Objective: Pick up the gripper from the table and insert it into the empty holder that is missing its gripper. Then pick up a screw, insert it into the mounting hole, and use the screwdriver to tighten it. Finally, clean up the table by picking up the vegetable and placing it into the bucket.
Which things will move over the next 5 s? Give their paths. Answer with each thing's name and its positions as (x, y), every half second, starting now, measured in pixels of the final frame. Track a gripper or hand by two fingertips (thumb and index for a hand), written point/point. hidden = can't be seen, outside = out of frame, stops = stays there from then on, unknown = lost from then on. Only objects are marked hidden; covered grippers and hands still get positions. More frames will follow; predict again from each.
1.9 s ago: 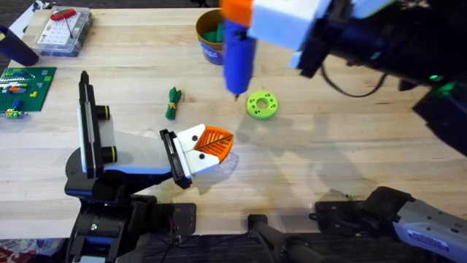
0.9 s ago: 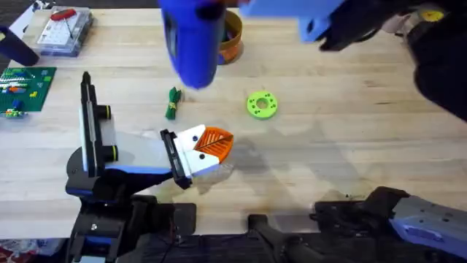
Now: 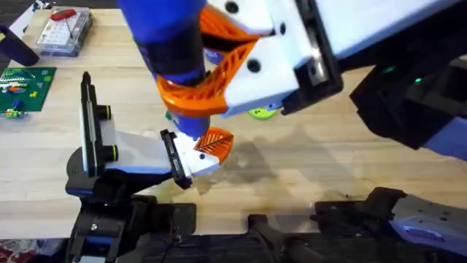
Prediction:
blue electric screwdriver: (173, 57) (166, 62) (162, 68) (163, 73) (160, 80) (157, 71) (163, 64) (165, 59) (169, 64) (169, 70) (168, 72)
right gripper: (158, 79)/(163, 35) (153, 86)/(156, 44) (149, 91)/(153, 51) (153, 96)/(155, 57) (149, 101)/(150, 64) (145, 93)/(148, 55) (150, 84)/(154, 48) (152, 77)/(157, 42) (156, 83)/(159, 48) (159, 90)/(160, 55) (158, 93)/(159, 57)

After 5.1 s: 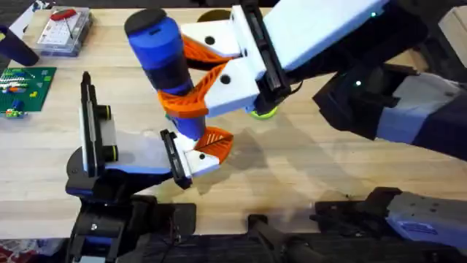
blue electric screwdriver: (168, 72) (165, 76) (164, 77) (164, 78) (164, 80) (164, 80) (155, 58) (178, 36) (234, 44) (290, 52) (314, 61)
right gripper: (158, 94)/(159, 58) (155, 98)/(156, 61) (155, 99)/(155, 62) (155, 99)/(155, 63) (154, 100)/(155, 64) (154, 100)/(155, 64) (130, 58)/(135, 36) (138, 13)/(149, 9) (207, 32)/(216, 25) (275, 51)/(283, 41) (302, 70)/(309, 50)

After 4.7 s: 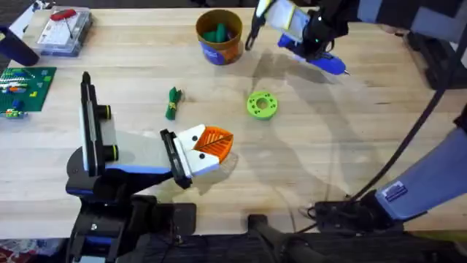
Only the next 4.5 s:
blue electric screwdriver: (312, 55) (316, 66) (319, 77) (319, 77) (319, 76) (319, 76) (319, 76) (319, 76) (319, 76) (312, 85)
left gripper: (233, 134)/(233, 136) (228, 125)/(239, 146) (223, 116)/(244, 156) (198, 94)/(228, 122) (149, 66)/(194, 72) (139, 77)/(186, 81) (131, 85)/(179, 88) (131, 85)/(179, 88) (131, 88)/(176, 88) (130, 84)/(171, 84)
right gripper: (303, 59)/(309, 47) (301, 78)/(309, 52) (300, 96)/(309, 56) (299, 45)/(312, 6) (331, 22)/(372, 0) (346, 58)/(397, 21) (358, 87)/(417, 38) (358, 86)/(417, 38) (352, 84)/(410, 46) (347, 82)/(401, 57)
human hand on the right: outside outside outside outside outside outside outside outside (302, 114)/(315, 104) (304, 89)/(319, 77)

